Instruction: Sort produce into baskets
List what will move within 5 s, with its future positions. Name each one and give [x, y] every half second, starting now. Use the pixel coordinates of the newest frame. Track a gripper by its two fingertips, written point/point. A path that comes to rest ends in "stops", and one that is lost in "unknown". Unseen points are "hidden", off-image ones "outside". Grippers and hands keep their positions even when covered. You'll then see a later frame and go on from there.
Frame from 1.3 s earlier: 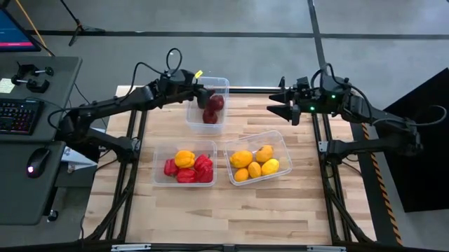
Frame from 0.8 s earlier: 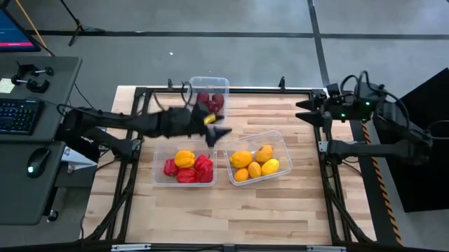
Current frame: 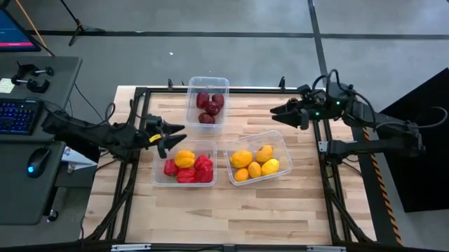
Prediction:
robot's left gripper: [185, 127]/[187, 135] [180, 135]/[180, 135] stops
robot's right gripper: [271, 117]/[269, 111] [268, 128]/[265, 125] [296, 138]/[296, 137] [302, 132]/[302, 132] [284, 141]/[284, 141] [286, 152]/[286, 152] [279, 156]/[279, 156] stops

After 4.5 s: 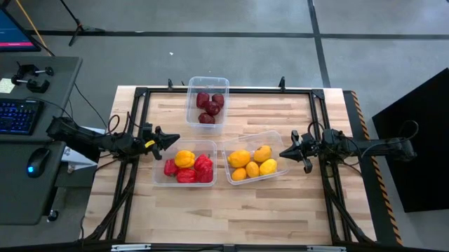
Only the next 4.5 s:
robot's left gripper: [180, 137]/[180, 137] [178, 136]/[178, 136] [171, 125]/[171, 126] [177, 139]/[177, 139] stops

